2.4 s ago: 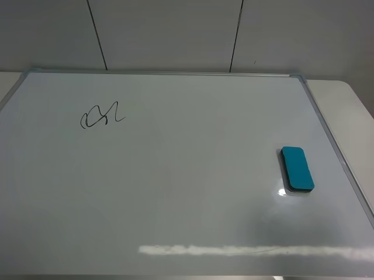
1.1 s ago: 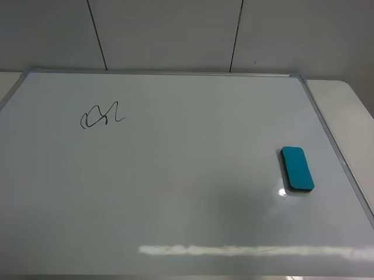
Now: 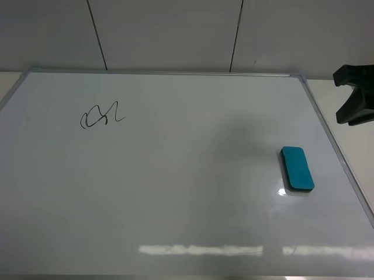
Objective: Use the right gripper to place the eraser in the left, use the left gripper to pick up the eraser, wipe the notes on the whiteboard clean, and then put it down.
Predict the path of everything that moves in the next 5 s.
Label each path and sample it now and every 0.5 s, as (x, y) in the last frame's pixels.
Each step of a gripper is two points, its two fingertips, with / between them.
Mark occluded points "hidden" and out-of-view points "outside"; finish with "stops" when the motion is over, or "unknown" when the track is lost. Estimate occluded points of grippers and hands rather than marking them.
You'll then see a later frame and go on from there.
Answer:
teal whiteboard eraser: (297, 169) (297, 169) (297, 169) (294, 168) (290, 167) (278, 167) (198, 167) (119, 170) (74, 168) stops
right gripper: (338, 123)/(373, 121) (319, 157)/(366, 155) (309, 174)/(351, 173) (301, 172)/(331, 171) (294, 169)/(311, 170) (278, 168)/(285, 169) (197, 168)/(204, 169) (118, 171)/(125, 171) (72, 168)/(79, 168) (67, 165)/(77, 165) (29, 127)/(89, 123)

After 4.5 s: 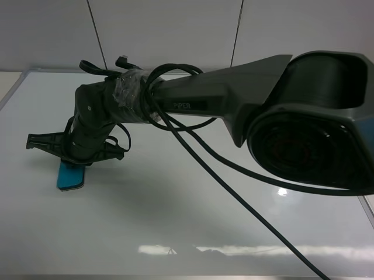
right gripper: (69, 166)/(77, 166) (30, 128)/(89, 124) (32, 129)/(93, 109) (70, 86)/(124, 45) outside (331, 106)/(373, 102) outside outside outside outside outside

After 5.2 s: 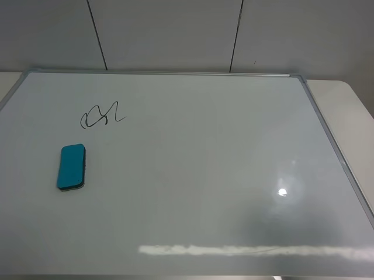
left gripper: outside outside outside outside (37, 154)/(0, 159) (60, 152)/(13, 157) (84, 155)/(32, 158) (89, 159)/(38, 162) (88, 162)/(37, 164) (90, 165)/(40, 167) (87, 166)/(45, 168)

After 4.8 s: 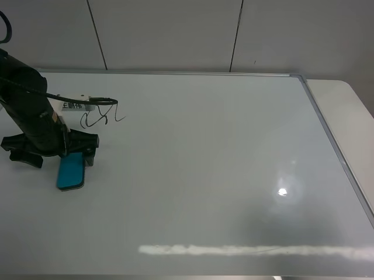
teal whiteboard eraser: (72, 167) (66, 168) (73, 149) (80, 132) (101, 132) (84, 125) (75, 120) (118, 122) (122, 116) (76, 105) (110, 109)
left gripper: (91, 166)/(41, 167) (79, 166)/(54, 167) (85, 148)/(62, 147) (92, 131)/(72, 127) (111, 133)/(93, 127) (94, 127)/(76, 121) (85, 122)/(67, 115) (127, 124)/(111, 116) (130, 117)/(115, 110) (85, 107)/(68, 101) (119, 111)/(103, 104)

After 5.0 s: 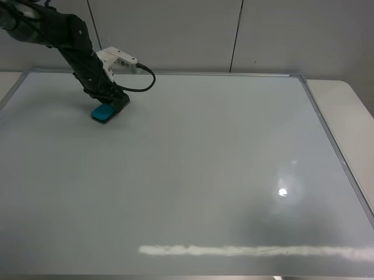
teal whiteboard eraser: (110, 109) (132, 112) (88, 106) (73, 115) (113, 127) (62, 129) (39, 134) (37, 142) (35, 151) (34, 155) (34, 155)
left gripper: (119, 111)/(103, 104) (140, 115)/(125, 107) (98, 107)/(81, 101) (83, 116)/(65, 110) (122, 129)/(105, 122) (73, 130)/(52, 124) (53, 135)/(26, 130) (56, 144)/(21, 138) (59, 152)/(17, 146) (43, 138)/(8, 133) (20, 115)/(0, 111)

